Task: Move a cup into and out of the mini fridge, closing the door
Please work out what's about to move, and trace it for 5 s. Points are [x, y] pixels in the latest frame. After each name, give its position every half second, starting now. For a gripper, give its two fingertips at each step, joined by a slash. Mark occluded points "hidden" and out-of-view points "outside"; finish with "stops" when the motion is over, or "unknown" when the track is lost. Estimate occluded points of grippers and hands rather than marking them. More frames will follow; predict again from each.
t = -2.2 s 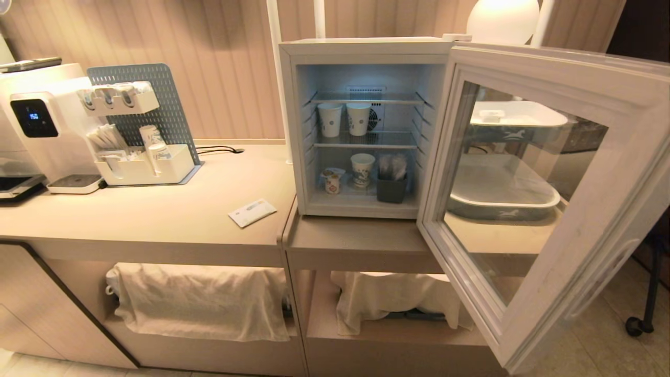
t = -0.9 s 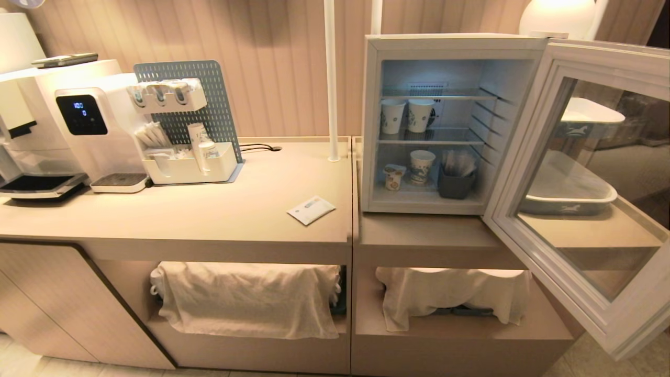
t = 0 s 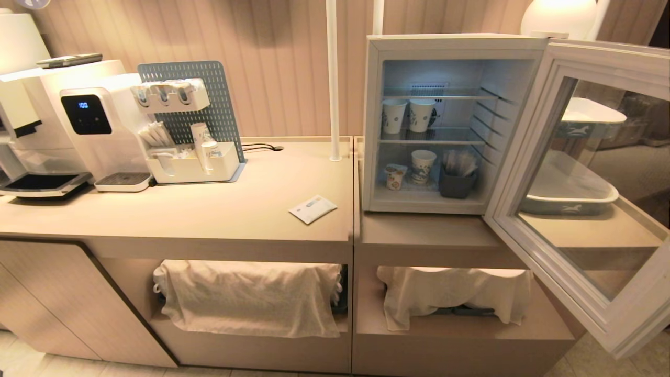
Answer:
small yogurt cup: [395, 177] [399, 184] [405, 198] [405, 198] [405, 198] [405, 198] [405, 198] [405, 198] [408, 204] [415, 218] [416, 222]
mini fridge glass door: [588, 176] [605, 188] [613, 203] [613, 203] [613, 203] [613, 203] [613, 203] [613, 203] [618, 211] [629, 231] [633, 236]

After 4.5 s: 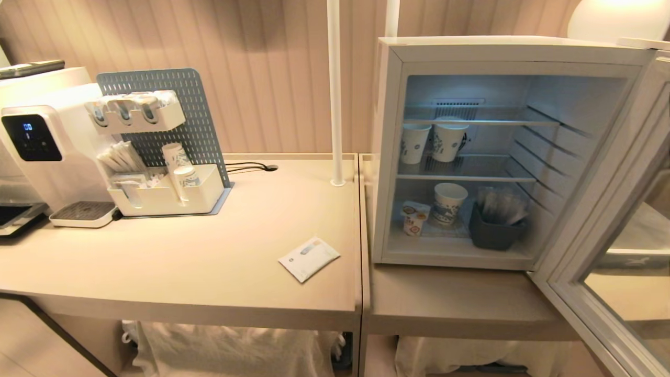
small yogurt cup: [415, 218] [416, 221] [418, 225] [419, 226] [419, 226] [419, 226] [419, 226] [417, 221] [425, 219] [445, 222] [476, 225]
mini fridge glass door: [629, 230] [633, 235] [636, 240] stops
robot's right gripper: outside outside [594, 272]/[595, 271] [461, 270]/[462, 270] [433, 244]/[446, 242] [422, 245]/[453, 239] [410, 233]/[446, 227] [396, 220]/[432, 214] [412, 223]/[430, 221] [432, 230]/[452, 226] [459, 235]/[483, 232]

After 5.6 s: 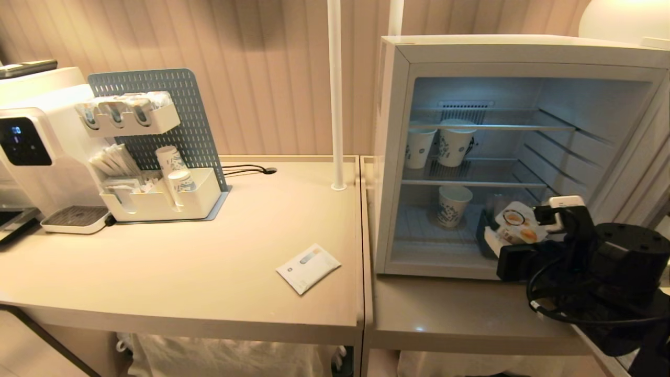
small yogurt cup: [517, 227] [584, 234] [650, 246] hidden hidden hidden hidden hidden hidden hidden hidden
robot's right gripper: [494, 236]/[522, 233] [548, 234]/[581, 235] [604, 251]/[643, 254] outside outside outside outside outside stops

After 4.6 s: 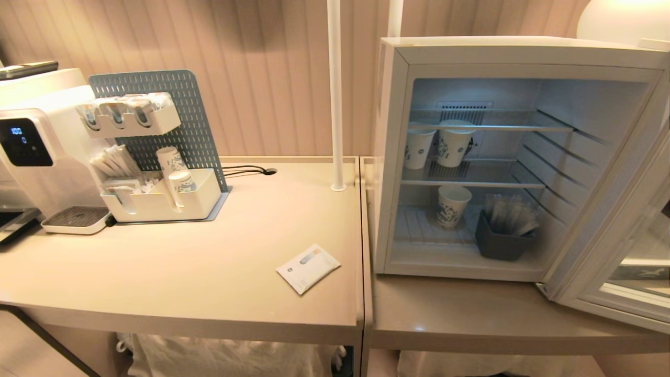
small yogurt cup: hidden hidden hidden hidden hidden hidden hidden hidden hidden [668, 312] [593, 271]
mini fridge glass door: [640, 230] [646, 239] [655, 261] [661, 276] [667, 278] hidden hidden hidden hidden hidden hidden
robot's right gripper: outside outside outside outside outside outside outside outside outside outside [549, 272]/[573, 270]

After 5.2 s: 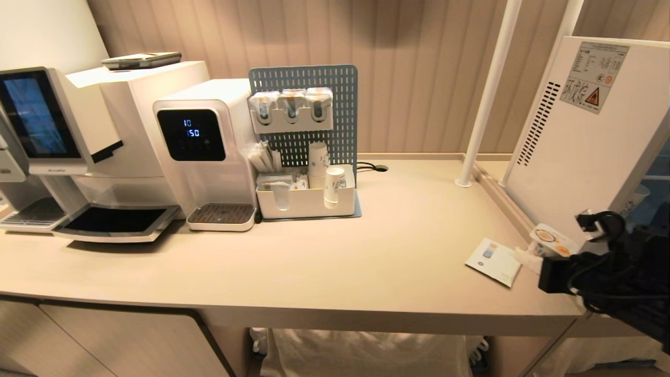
small yogurt cup: [549, 247] [517, 237] [495, 235] [487, 231] stops
robot's right gripper: [521, 257]/[544, 257] [492, 228]/[513, 230] [483, 241]/[502, 243] [476, 239]/[495, 241] [477, 241]/[496, 242] [474, 241]/[504, 243] [479, 244]/[519, 246] [531, 232]/[556, 233] outside outside outside

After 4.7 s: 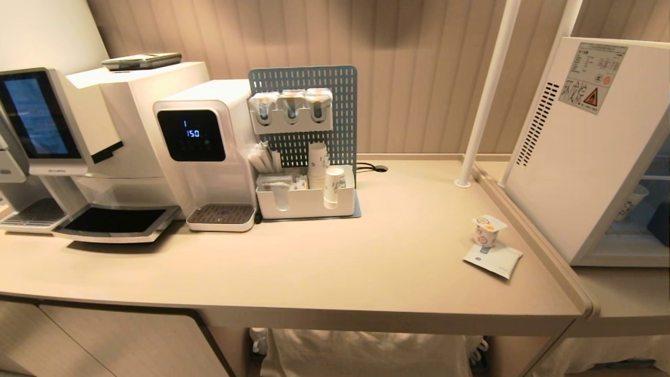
small yogurt cup: [487, 231] [487, 231] [482, 223] [473, 220] [456, 240] [423, 240] [387, 240] [348, 241] [308, 242] [270, 243] [231, 244]
mini fridge glass door: hidden hidden hidden hidden hidden hidden [658, 277] [650, 259] [637, 242] [616, 230] [595, 218]

